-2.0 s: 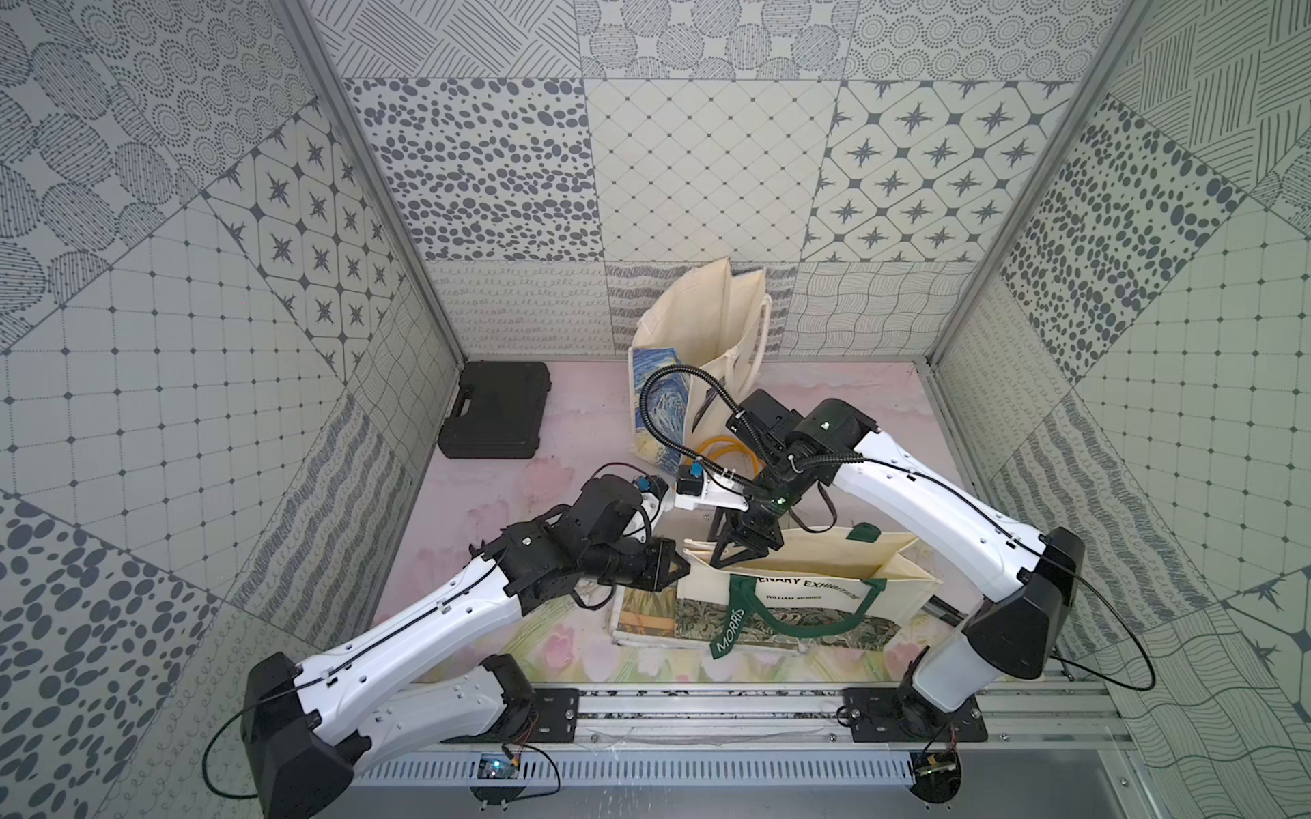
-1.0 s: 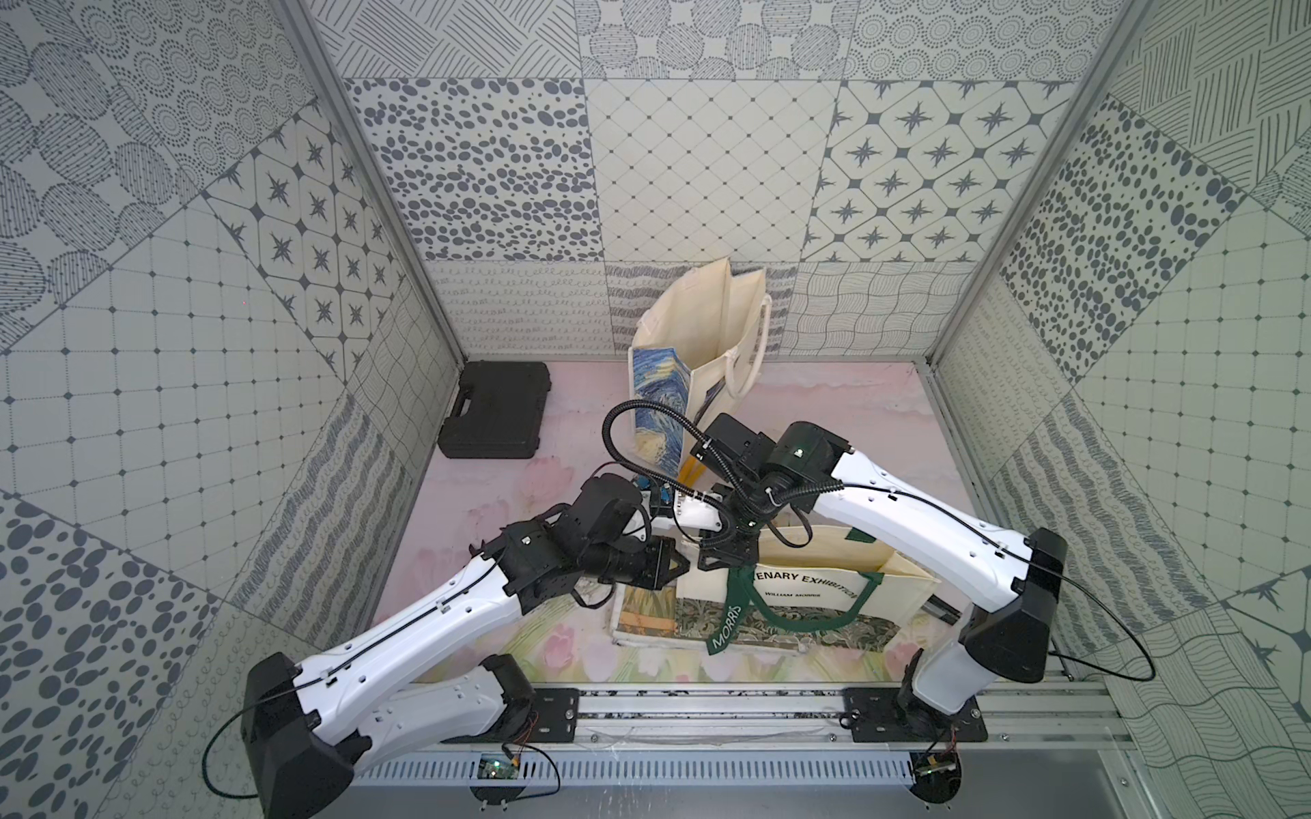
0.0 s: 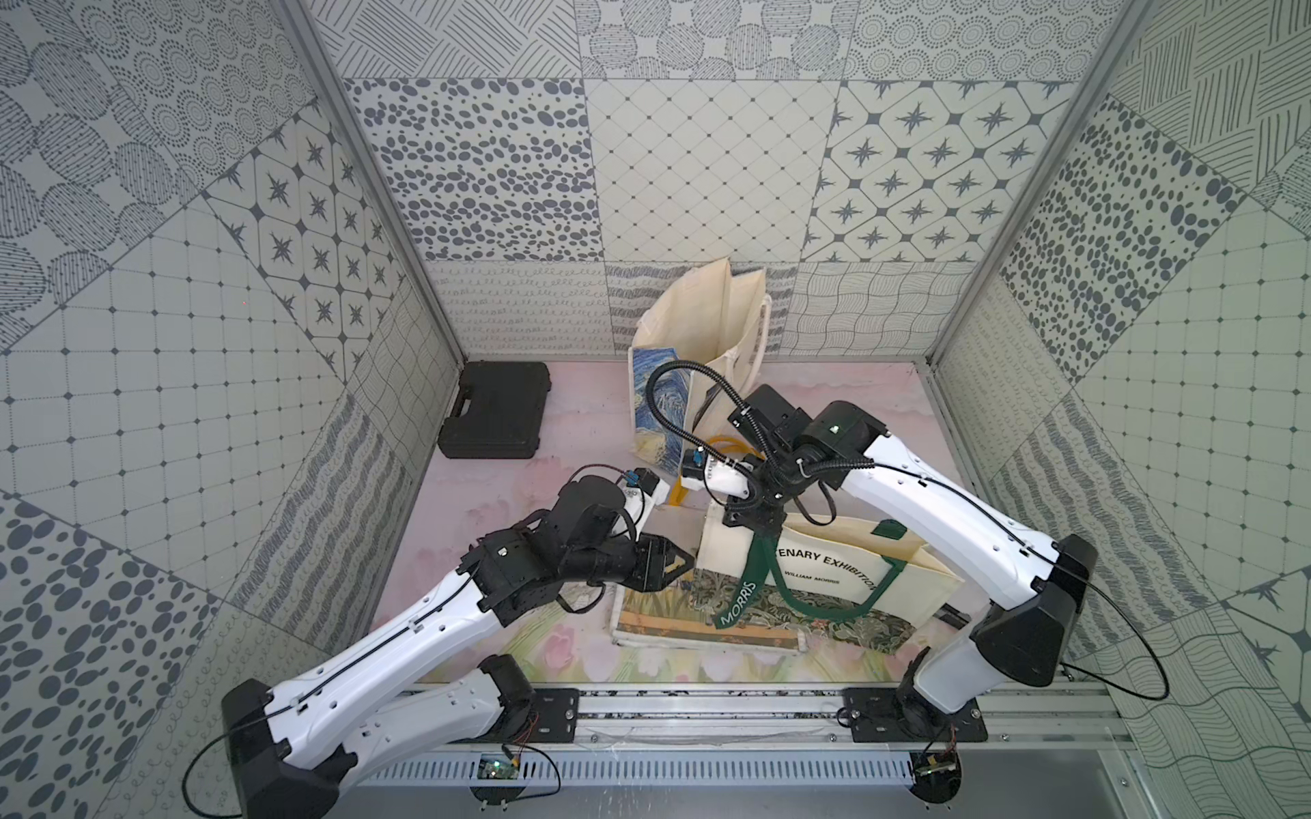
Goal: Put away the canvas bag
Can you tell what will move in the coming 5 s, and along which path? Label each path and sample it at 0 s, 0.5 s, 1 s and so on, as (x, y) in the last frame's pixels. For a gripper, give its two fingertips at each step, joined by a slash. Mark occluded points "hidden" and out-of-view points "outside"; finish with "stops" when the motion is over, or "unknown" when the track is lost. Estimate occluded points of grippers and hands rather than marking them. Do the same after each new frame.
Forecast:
cream floral canvas bag with green handles: (819, 579) (834, 581) (828, 579) (828, 577) (828, 584) (816, 575) (810, 567) (808, 560) (810, 538) (813, 523) (816, 514)
robot's left gripper: (675, 557)/(692, 562) (706, 542)/(717, 560) (731, 529)/(739, 553) (734, 527)/(742, 551) (715, 509)/(727, 534) (728, 506)/(738, 530) (736, 514)/(742, 527) (736, 514)/(741, 527) (739, 510)/(743, 519) (739, 503)/(744, 514) (741, 502)/(743, 507)
robot's right gripper: (726, 524)/(726, 521) (749, 536)/(749, 533) (740, 535)/(739, 532) (739, 528)/(738, 526) (741, 538)/(740, 535) (740, 526)/(739, 523) (731, 505)/(730, 502) (730, 501)/(730, 498) (735, 488)/(735, 486) (739, 468)/(740, 466) (745, 459)/(746, 456)

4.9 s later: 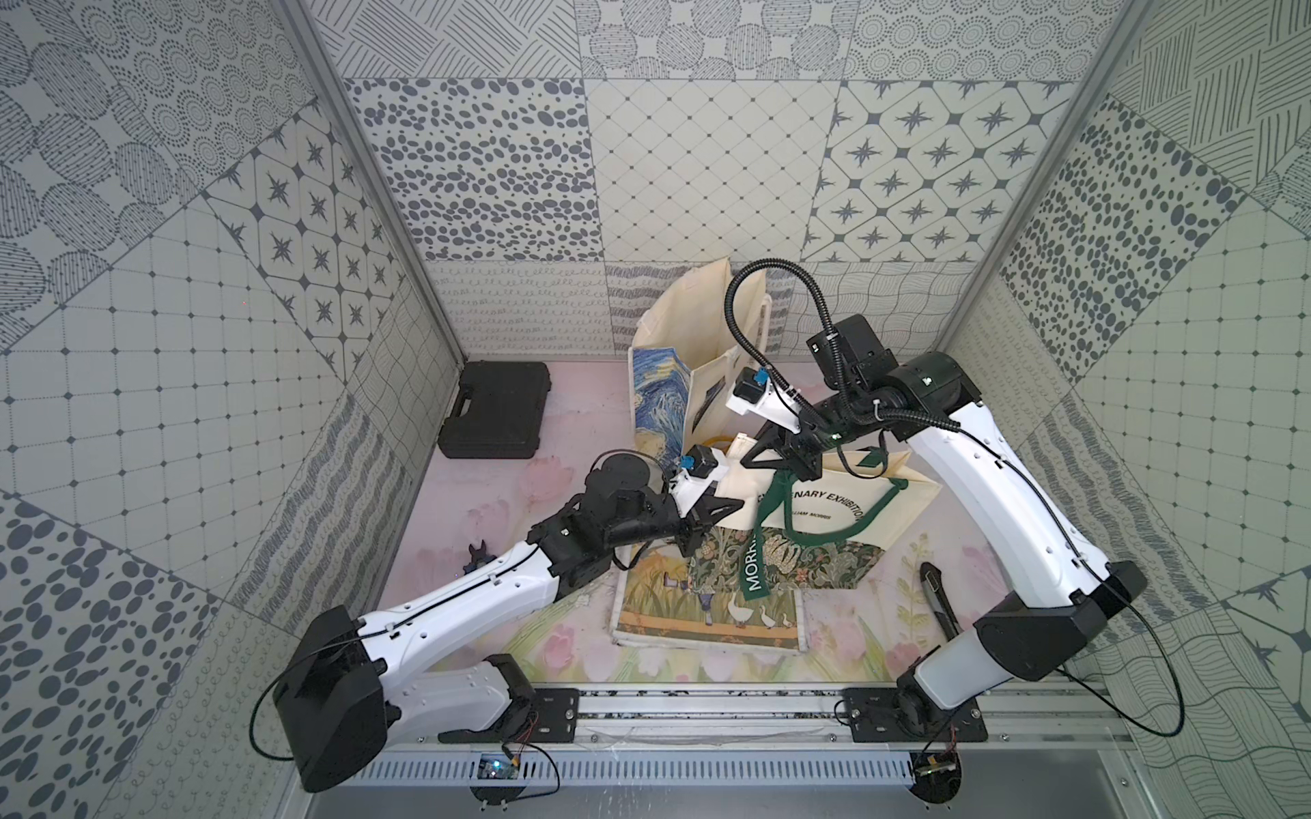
cream floral canvas bag with green handles: (815, 514) (819, 512) (824, 507) (829, 503) (835, 502) (841, 500) (849, 496) (854, 493) (845, 508) (831, 518) (810, 522)
robot's left gripper: (741, 504)/(742, 506) (741, 504)/(743, 508) (739, 509)/(742, 515) (739, 514)/(741, 518) (735, 519)/(738, 526) (732, 522)/(735, 529) (732, 530)/(737, 540) (742, 534)/(743, 536) (749, 525)/(755, 538) (753, 496)/(759, 511) (749, 492)/(749, 493)
robot's right gripper: (744, 460)/(745, 457) (751, 451)/(751, 448) (757, 441)/(758, 438) (760, 440)/(761, 437) (767, 430)/(768, 427) (773, 426)/(774, 423) (784, 420)/(785, 416) (792, 417)/(794, 414) (789, 427)/(790, 424) (769, 462)/(770, 458) (757, 477)/(757, 474)

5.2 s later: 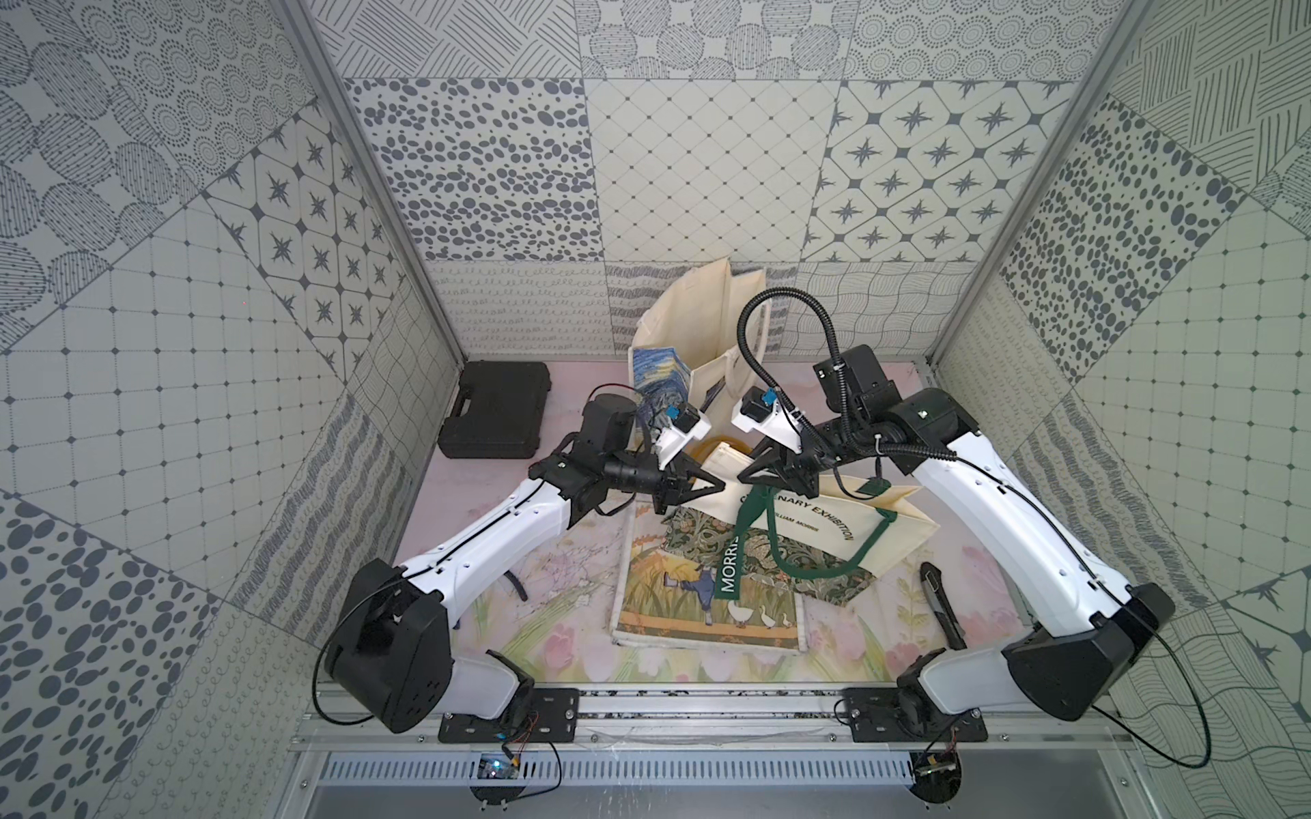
cream floral canvas bag with green handles: (801, 524) (766, 498) (754, 483) (747, 484) (742, 487) (738, 485) (736, 482) (729, 473) stops
robot's left gripper: (723, 483)/(723, 485) (689, 469)/(689, 470) (688, 460)/(688, 460) (688, 456)/(688, 457) (686, 456)/(686, 457) (685, 455)/(685, 455) (683, 449)/(682, 450) (674, 434)/(674, 435) (672, 433)/(671, 434) (672, 420)/(671, 423) (674, 399)/(673, 414)
robot's right gripper: (741, 481)/(742, 472) (734, 480)/(738, 461) (758, 467)/(765, 449) (794, 475)/(801, 459) (805, 483)/(814, 469) (801, 504)/(811, 488) (807, 515)/(819, 497) (816, 521)/(829, 504) (808, 502)/(813, 494) (809, 505)/(810, 503) (806, 546)/(806, 544)

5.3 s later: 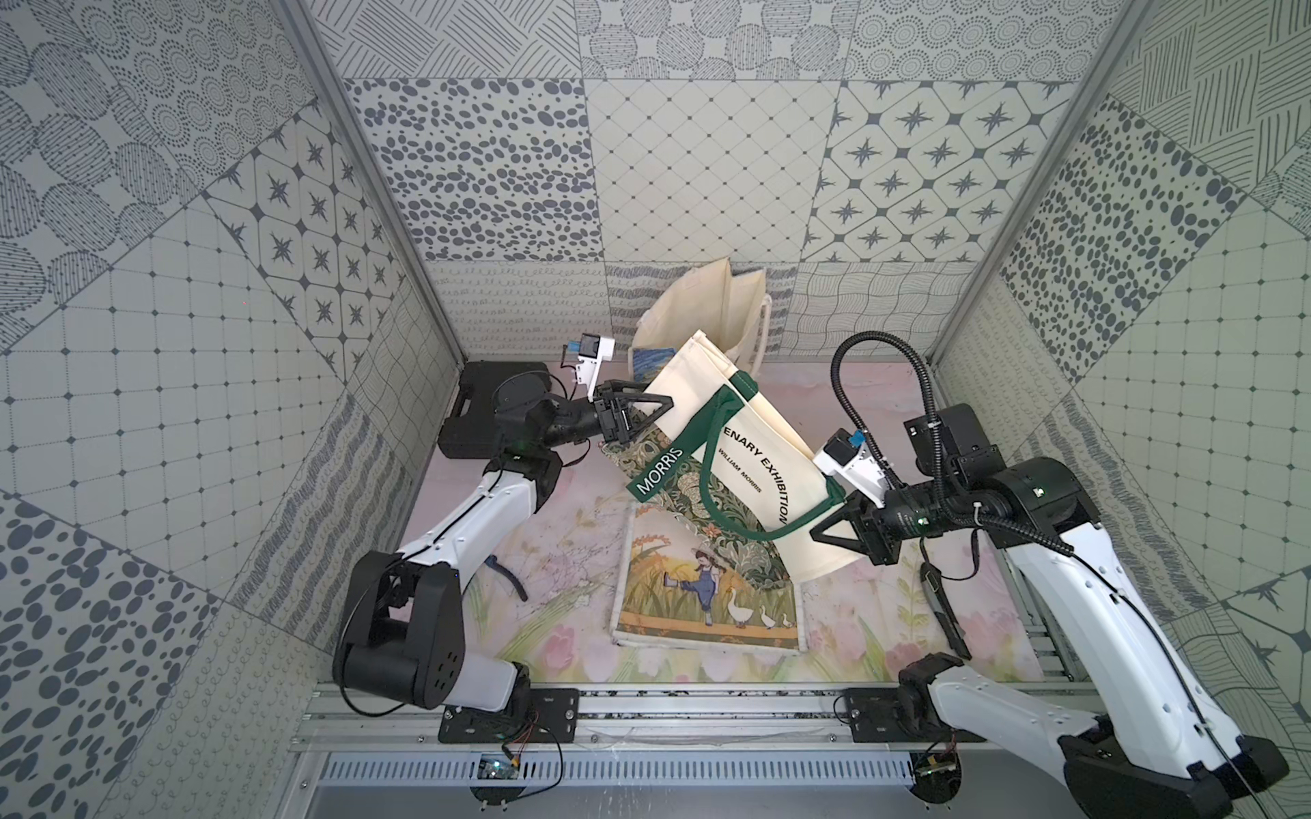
cream floral canvas bag with green handles: (735, 463) (773, 408) (803, 383) (869, 313) (829, 419) (809, 456) (802, 448) stops
robot's left gripper: (662, 390)/(672, 402) (625, 404)/(650, 404) (625, 421)/(655, 424) (642, 428)/(666, 431) (700, 445)/(729, 467) (751, 459)/(777, 496) (764, 442)/(791, 482) (766, 459)/(767, 460) (757, 466)/(759, 468) (746, 479)/(747, 480) (734, 459)/(756, 486)
robot's right gripper: (812, 534)/(813, 532) (848, 472)/(851, 471) (874, 426)/(877, 426) (892, 400)/(895, 402) (834, 456)/(836, 459) (807, 441)/(808, 444) (800, 438)/(801, 441) (798, 432)/(799, 434) (812, 420)/(813, 423) (825, 411)/(826, 414) (824, 416)/(825, 420)

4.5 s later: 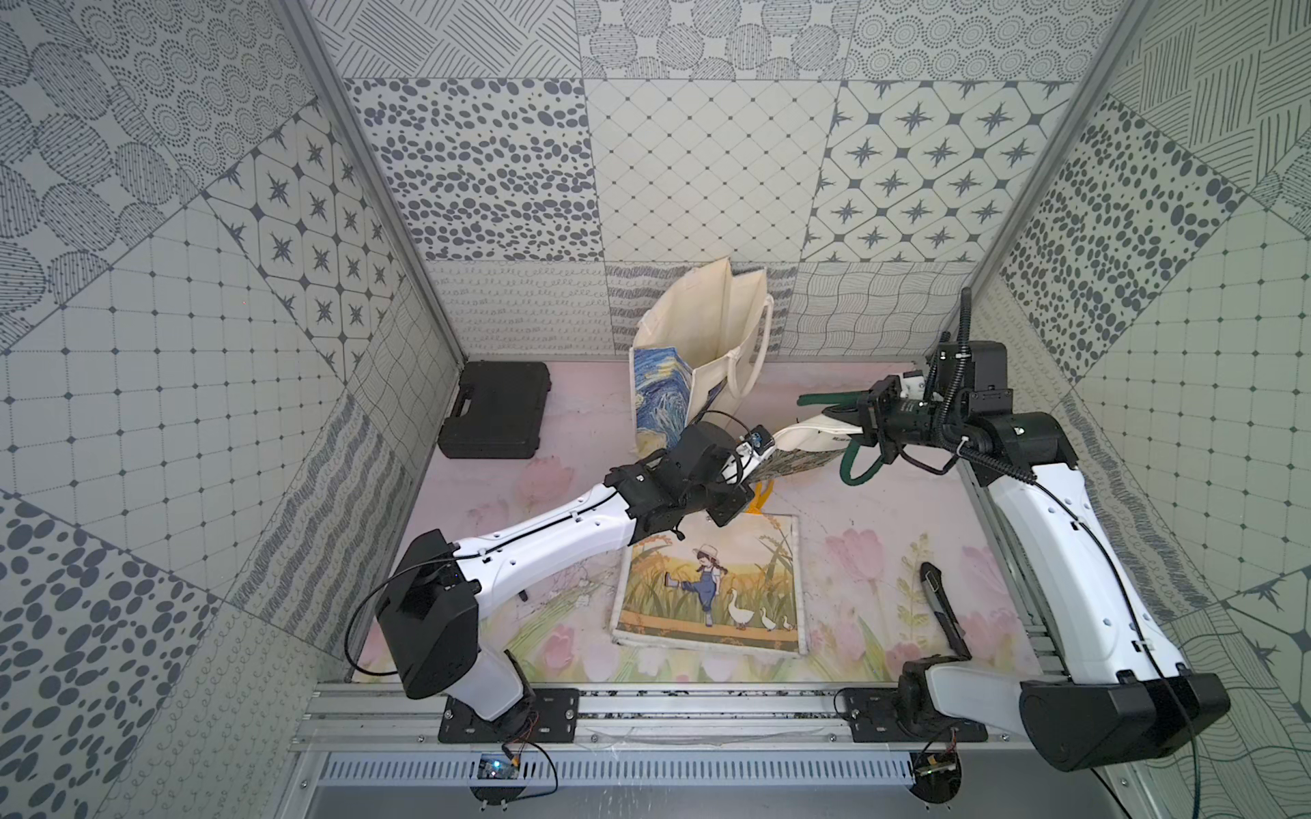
cream floral canvas bag with green handles: (803, 440) (800, 441) (796, 442) (791, 445) (789, 450) (797, 454) (802, 461) (810, 467) (814, 469) (872, 444) (882, 449)
robot's left gripper: (746, 479)/(747, 480) (734, 459)/(756, 486) (754, 460)/(756, 463) (757, 449)/(781, 480) (782, 467)/(783, 469) (801, 474)/(802, 476) (813, 482)/(814, 483) (825, 487)/(826, 488) (830, 492)/(831, 494) (817, 455)/(844, 478) (727, 409)/(758, 424)
robot's right gripper: (825, 411)/(826, 414) (824, 416)/(825, 420) (821, 423)/(822, 426) (801, 447)/(802, 450) (805, 439)/(810, 452) (830, 459)/(842, 475) (838, 466)/(849, 483) (841, 466)/(849, 481) (848, 467)/(850, 471) (889, 450)/(892, 452) (868, 421)/(870, 421)

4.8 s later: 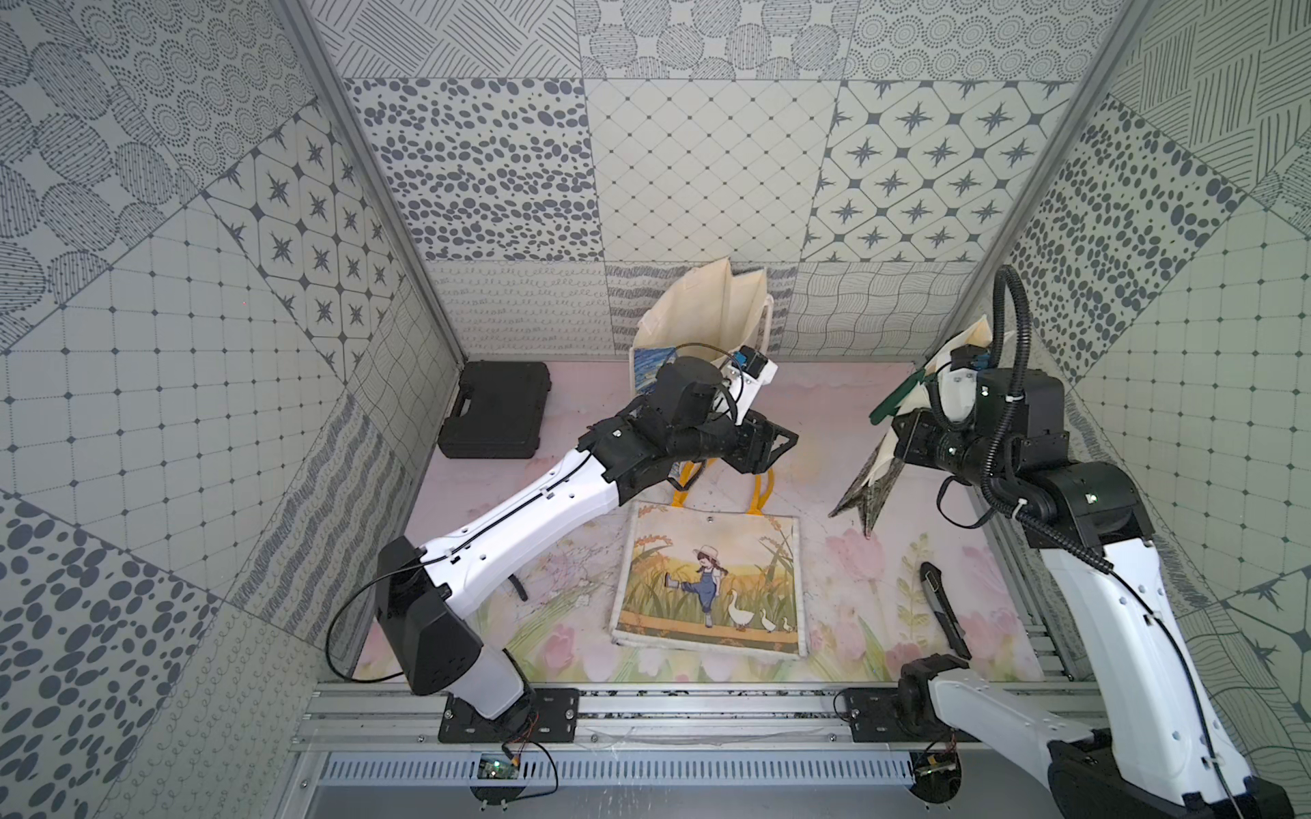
cream floral canvas bag with green handles: (916, 426) (831, 484) (747, 542) (702, 561) (692, 559) (695, 565) (697, 568) (698, 569) (718, 581) (725, 587) (727, 590)
robot's left gripper: (767, 421)/(796, 439) (655, 400)/(690, 409) (622, 406)/(657, 414) (614, 416)/(649, 422) (614, 419)/(649, 426) (614, 420)/(649, 426) (616, 422)/(650, 428) (617, 422)/(652, 429) (616, 422)/(651, 428) (617, 425)/(651, 432) (624, 450)/(657, 455)
robot's right gripper: (892, 421)/(895, 421) (835, 433)/(836, 433) (792, 521)/(793, 521) (747, 517)/(747, 517) (752, 509)/(751, 510) (759, 531)/(760, 532) (789, 513)/(791, 512) (774, 525)/(776, 524) (794, 553)/(797, 553) (813, 539)/(840, 537) (812, 511)/(838, 515)

